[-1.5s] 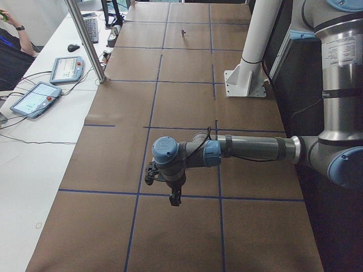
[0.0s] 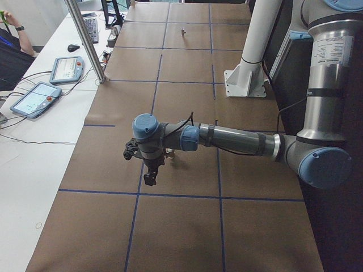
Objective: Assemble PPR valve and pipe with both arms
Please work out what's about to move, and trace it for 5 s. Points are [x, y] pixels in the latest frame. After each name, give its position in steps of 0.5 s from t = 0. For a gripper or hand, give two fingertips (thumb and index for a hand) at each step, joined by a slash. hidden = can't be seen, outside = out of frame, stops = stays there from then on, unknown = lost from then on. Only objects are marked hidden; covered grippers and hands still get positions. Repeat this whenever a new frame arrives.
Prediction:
white and brass PPR pipe fitting: [171, 151] [171, 151] [171, 151] [171, 151] [170, 150] [170, 149] [171, 133] [171, 110] [172, 87] [175, 81] [178, 77]
human hand: [4, 19]/[1, 12] [4, 20]/[1, 14] [4, 20]/[1, 15] [4, 21]/[1, 16] [5, 20]/[1, 14] [6, 18]/[2, 12] [7, 18]/[3, 11] [7, 17]/[4, 10] [7, 17]/[6, 10] stops
robot's left gripper: [154, 184]/[162, 166] [154, 172]/[162, 156] [162, 159]/[164, 143] [169, 153]/[170, 139] [170, 153]/[171, 140] [170, 148]/[171, 143] [167, 128]/[168, 122] [169, 101]/[170, 96] [173, 83]/[174, 79] [176, 75]/[177, 71] [178, 75]/[179, 72]

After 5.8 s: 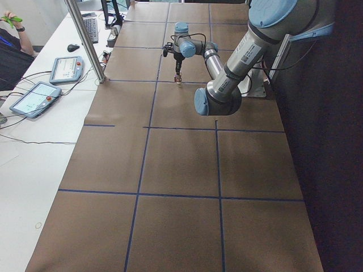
robot's left gripper: [178, 76]/[179, 72] [178, 76]/[179, 72] [178, 78]/[180, 71] [175, 77]/[179, 69] [168, 90]/[174, 81] [167, 121]/[173, 110] [163, 165]/[170, 150] [171, 188]/[176, 168] stops
robot's right gripper: [193, 3]/outside [193, 3]/outside [193, 3]/outside [193, 3]/outside [192, 3]/outside [191, 3]/outside [185, 2]/outside [183, 11]/[181, 8] [184, 25]/[181, 21] [184, 30]/[181, 25] [185, 33]/[182, 28]

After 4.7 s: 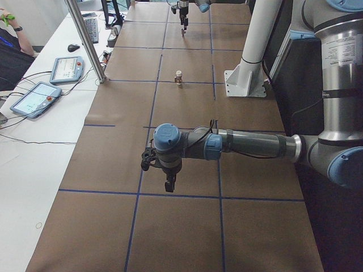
small metal valve: [183, 32] [183, 32] [183, 32] [182, 33] [180, 35] [178, 36] [180, 56] [180, 64] [179, 67] stops
human hand: [5, 18]/[1, 10] [7, 17]/[4, 10] [7, 16]/[2, 8] [6, 16]/[2, 9] [7, 17]/[4, 10] [7, 18]/[5, 11] [10, 17]/[10, 10] [12, 17]/[11, 9] stops
robot's right gripper: [185, 31]/[181, 27] [185, 33]/[182, 29] [184, 34]/[181, 30] [182, 33]/[181, 32] [178, 31]/[177, 30] [176, 45]/[176, 43] [179, 56]/[179, 54] [177, 65]/[177, 63] [177, 67]/[178, 64] stops

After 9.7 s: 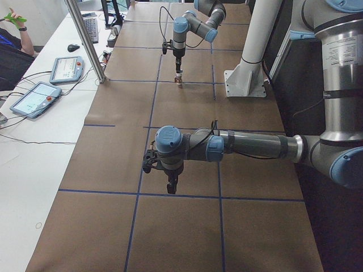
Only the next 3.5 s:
human hand: [12, 17]/[10, 8] [12, 18]/[10, 9] [12, 18]/[11, 10] [12, 19]/[11, 11] [14, 19]/[12, 12] [17, 20]/[16, 12] [19, 20]/[18, 11] [18, 20]/[15, 15]
robot's left gripper: [174, 190]/[178, 170] [174, 190]/[178, 170] [174, 191]/[178, 171] [179, 194]/[181, 174] [181, 195]/[184, 175] stops
robot's right gripper: [177, 73]/[177, 66] [175, 70]/[176, 62] [165, 57]/[166, 49] [162, 33]/[161, 26] [171, 11]/[167, 6] outside outside outside

